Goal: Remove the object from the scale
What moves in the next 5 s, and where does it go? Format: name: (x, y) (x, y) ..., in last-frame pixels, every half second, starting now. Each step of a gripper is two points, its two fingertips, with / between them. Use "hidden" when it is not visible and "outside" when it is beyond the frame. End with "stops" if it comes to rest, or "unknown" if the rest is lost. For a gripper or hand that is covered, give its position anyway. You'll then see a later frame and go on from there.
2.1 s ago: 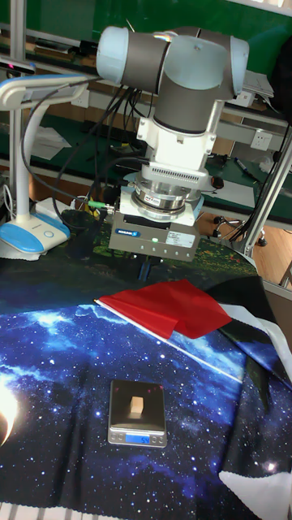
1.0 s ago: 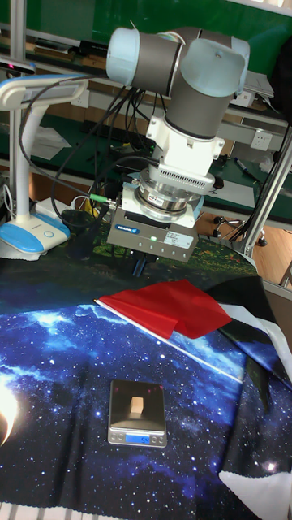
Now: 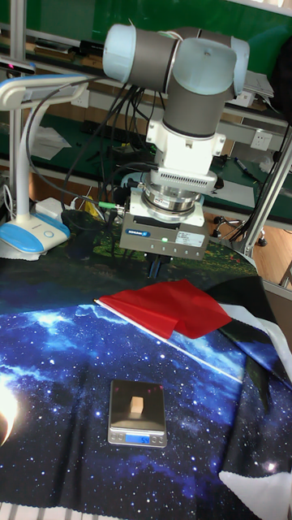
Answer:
robot gripper: (150, 277)/(155, 278) (152, 279)/(157, 280) (154, 282)/(159, 283) (155, 282)/(160, 283) (155, 282)/(161, 283) (155, 282)/(160, 283) (155, 282)/(160, 283) (150, 297)/(156, 298) (141, 322)/(148, 323) (132, 347)/(140, 348) (130, 365)/(140, 366)

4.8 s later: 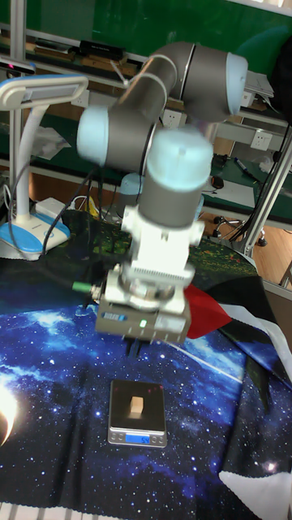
robot gripper: (129, 357)/(136, 358) (131, 377)/(145, 378) (134, 397)/(153, 397) (132, 403)/(154, 404) (126, 400)/(150, 402) (127, 400)/(146, 401) (129, 400)/(143, 401) (126, 402)/(144, 403) (124, 404)/(145, 405) (123, 406)/(147, 407) (122, 408)/(147, 409)

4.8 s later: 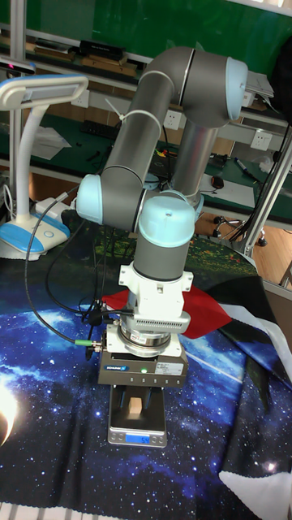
small wooden block: (135, 405) (135, 405) (134, 405) (132, 404) (130, 402) (128, 396) (119, 390) (100, 382) (88, 365) (80, 344) (74, 334)
robot gripper: (122, 407)/(147, 408) (121, 410)/(147, 411) (121, 410)/(144, 412) (122, 410)/(139, 411) (123, 408)/(136, 410) (120, 402)/(134, 404) (111, 395)/(125, 397) (93, 387)/(107, 388) (81, 370)/(95, 371) (73, 348)/(87, 349) (68, 338)/(80, 340)

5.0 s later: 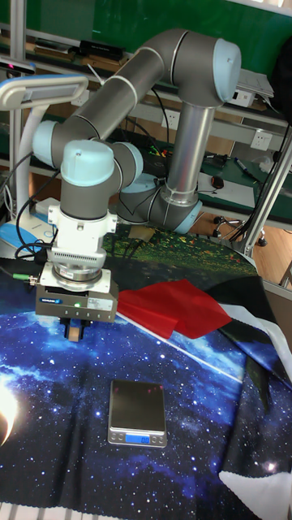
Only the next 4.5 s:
small wooden block: (74, 334) (72, 344) (71, 350) (72, 353) (72, 355) stops
robot gripper: (68, 338)/(80, 340) (65, 348)/(78, 349) (65, 354)/(77, 355) (65, 356)/(78, 358) (65, 356)/(79, 357) (68, 354)/(84, 356) (77, 351)/(96, 352) (85, 348)/(108, 349) (106, 347)/(127, 348) (129, 347)/(145, 349)

